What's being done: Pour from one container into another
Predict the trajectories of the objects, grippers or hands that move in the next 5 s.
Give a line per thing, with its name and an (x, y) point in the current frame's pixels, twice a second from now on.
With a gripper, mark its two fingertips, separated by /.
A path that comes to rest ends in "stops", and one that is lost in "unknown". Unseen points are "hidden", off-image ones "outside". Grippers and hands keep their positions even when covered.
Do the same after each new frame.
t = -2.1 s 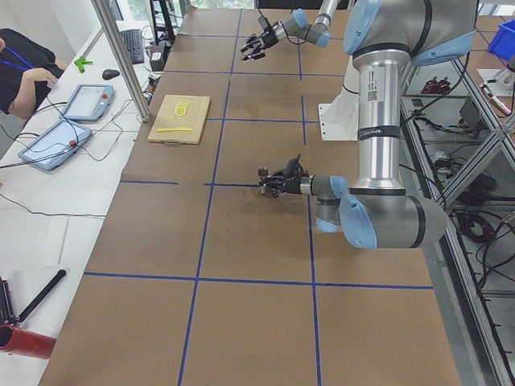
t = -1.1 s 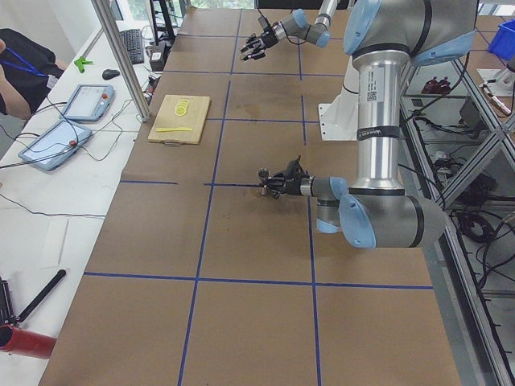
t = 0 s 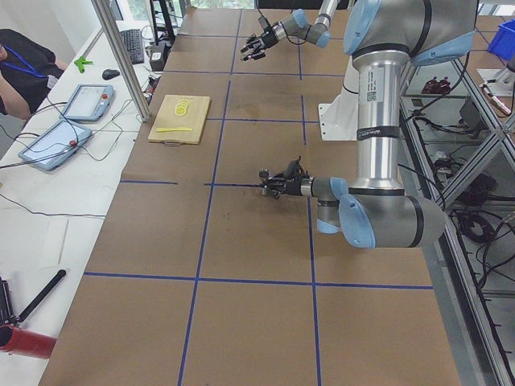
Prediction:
robot's left gripper: (260, 185)/(262, 182) (259, 188)/(264, 179) (259, 191)/(267, 175) (257, 185)/(265, 168) (257, 180)/(265, 163) (252, 172)/(263, 156) (237, 175)/(251, 160) (218, 191)/(235, 178) (199, 216)/(218, 208) (181, 250)/(205, 237) (189, 277)/(207, 252)

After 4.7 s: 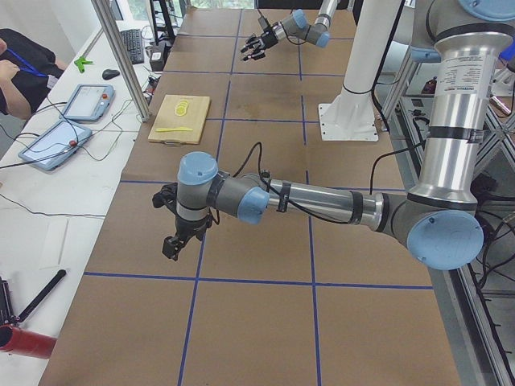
small clear glass: (246, 53) (247, 52) (247, 51) (248, 49) (251, 47) (256, 51) (261, 57) (264, 62) (267, 65) (269, 67) (270, 68)
robot's left gripper: (176, 258)/(199, 241) (198, 283)/(213, 256) (206, 286)/(214, 256) (206, 289)/(215, 258) (204, 288)/(214, 257) stops
robot's right gripper: (241, 60)/(239, 54) (242, 60)/(239, 54) (242, 59)/(239, 52) (244, 56)/(241, 49) (248, 53)/(245, 47) (252, 57)/(250, 50) (257, 63)/(255, 58) (260, 68)/(258, 63) (264, 72)/(263, 66) stops

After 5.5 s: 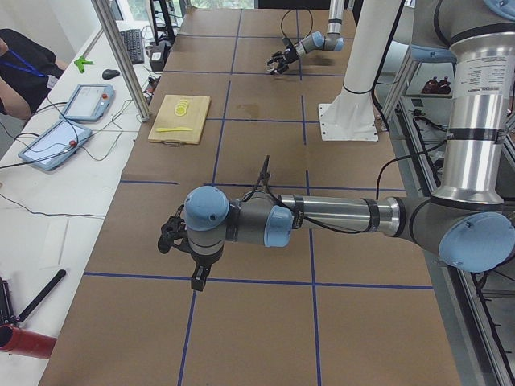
robot's right gripper: (269, 74)/(265, 66) (269, 74)/(265, 65) (269, 75)/(265, 67) (269, 78)/(265, 69) (269, 77)/(265, 68) (268, 76)/(264, 67) (265, 73)/(262, 64) (260, 68)/(256, 60) (249, 63)/(245, 54) (240, 54)/(237, 46) (241, 34)/(238, 27)

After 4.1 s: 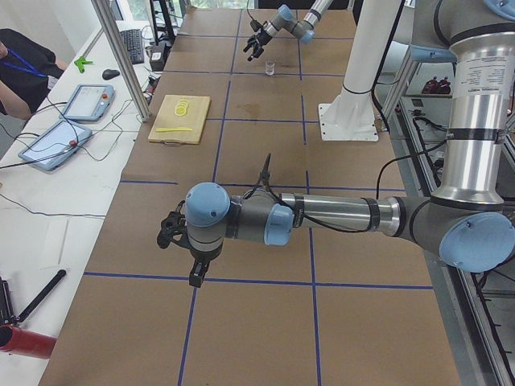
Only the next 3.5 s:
robot's right gripper: (247, 61)/(243, 53) (240, 51)/(237, 43) (242, 30)/(239, 23) (249, 15)/(248, 9) (253, 8)/(253, 2) stops

